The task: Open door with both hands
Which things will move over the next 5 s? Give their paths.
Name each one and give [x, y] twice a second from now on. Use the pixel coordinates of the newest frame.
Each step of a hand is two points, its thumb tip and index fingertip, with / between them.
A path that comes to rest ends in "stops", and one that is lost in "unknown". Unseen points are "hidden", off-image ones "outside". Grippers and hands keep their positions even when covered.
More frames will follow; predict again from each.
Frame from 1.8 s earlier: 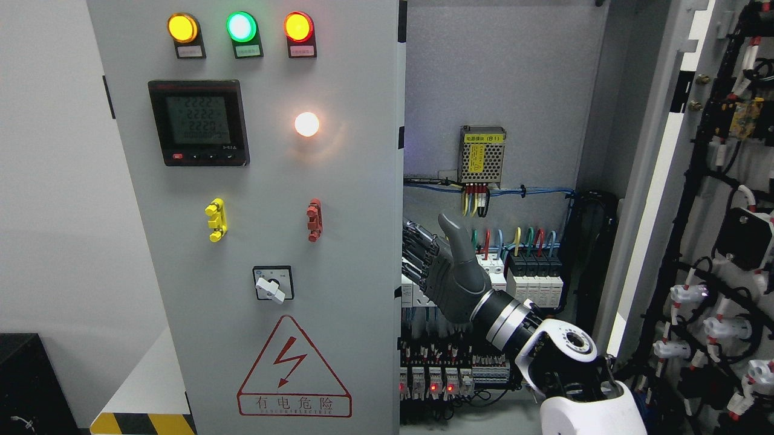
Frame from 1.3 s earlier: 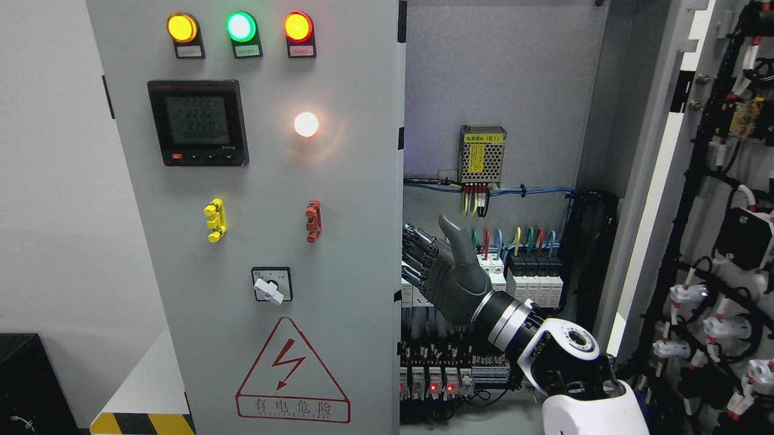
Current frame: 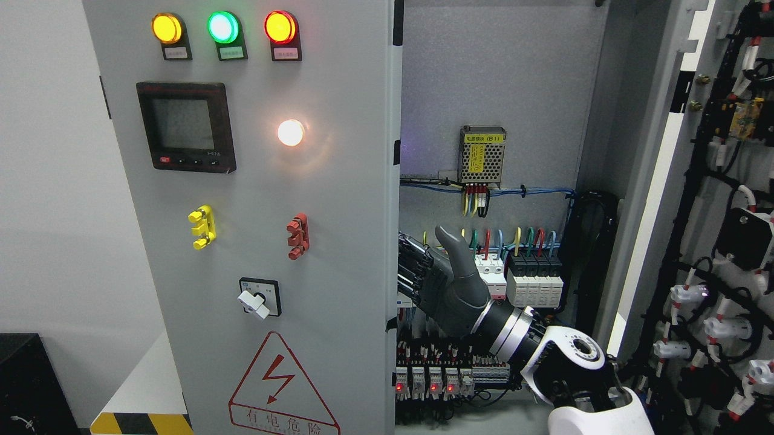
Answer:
grey cabinet door with meter and indicator lights: [262, 215] [262, 215] [261, 216] [258, 217] [252, 217] [240, 217] [224, 217] [207, 217] [191, 217] [179, 217] [158, 217]
right robot hand: [437, 227]/[391, 231] [431, 236]/[385, 241] [423, 244]/[379, 251] [413, 257]/[371, 266] [401, 275]/[362, 285] [385, 300]/[345, 308] [366, 329]/[323, 335] [348, 358]/[301, 361] [333, 383]/[281, 385] [317, 396]/[269, 395] [291, 410]/[236, 410]

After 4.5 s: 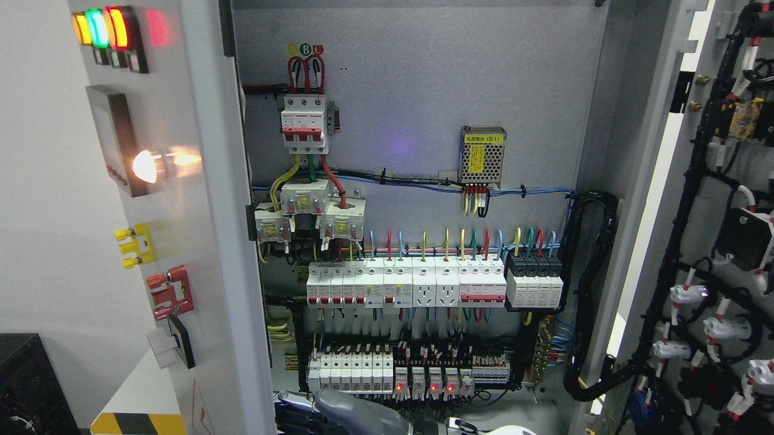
grey cabinet door with meter and indicator lights: [179, 217] [157, 217] [136, 217] [97, 215] [81, 222] [73, 228] stops
right robot hand: [317, 396]/[269, 395] [291, 410]/[236, 410] [265, 424]/[203, 425] outside outside outside outside outside outside [218, 425]/[193, 431] outside

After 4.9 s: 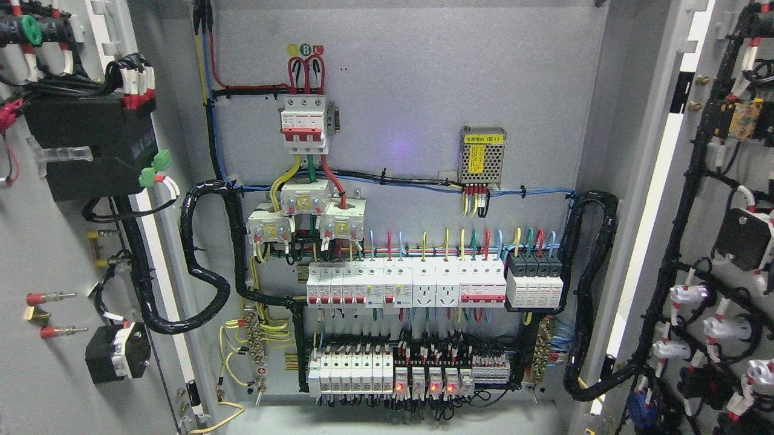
right robot hand: outside outside outside outside [484, 430]/[479, 434] [541, 416]/[535, 428] [580, 409]/[573, 423] [612, 401]/[604, 416] [631, 395]/[624, 409] [636, 396]/[627, 407] [637, 399]/[629, 407]

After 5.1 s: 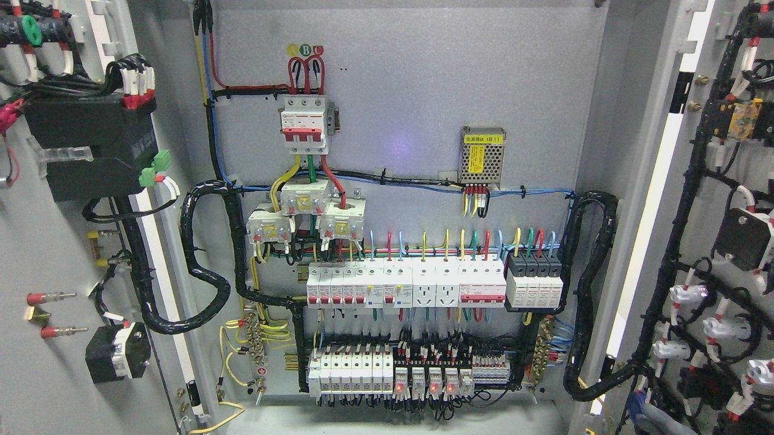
left robot hand: outside [308, 420]/[301, 429] [278, 401]/[274, 411] [257, 390]/[259, 403] [236, 382]/[239, 395] [217, 379]/[222, 389] [186, 378]/[192, 387] [147, 376]/[151, 387] [108, 373]/[110, 386] [54, 375]/[73, 383] [11, 392]/[39, 399]
right robot hand: [637, 400]/[629, 407] [641, 405]/[636, 422] [649, 405]/[642, 421] [671, 405]/[661, 418] [691, 403]/[679, 417] [703, 407]/[693, 420] [718, 405]/[707, 418] [730, 402]/[721, 415] [743, 399]/[735, 413] [760, 407]/[749, 422] outside

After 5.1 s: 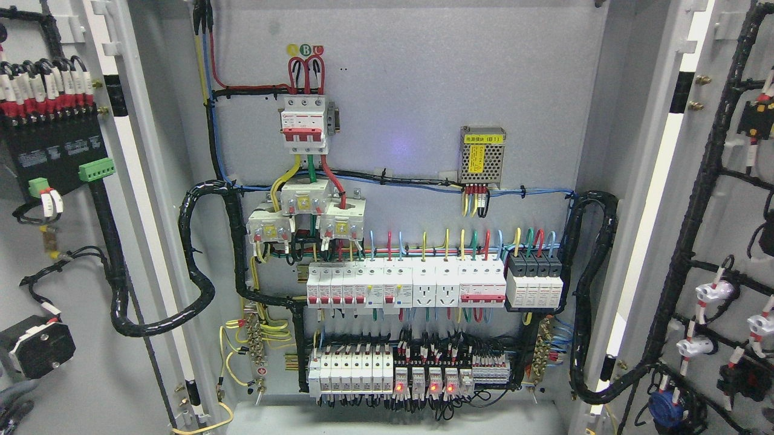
left robot hand: [4, 396]/[31, 404] [0, 401]/[8, 393] outside outside outside outside outside outside outside outside outside

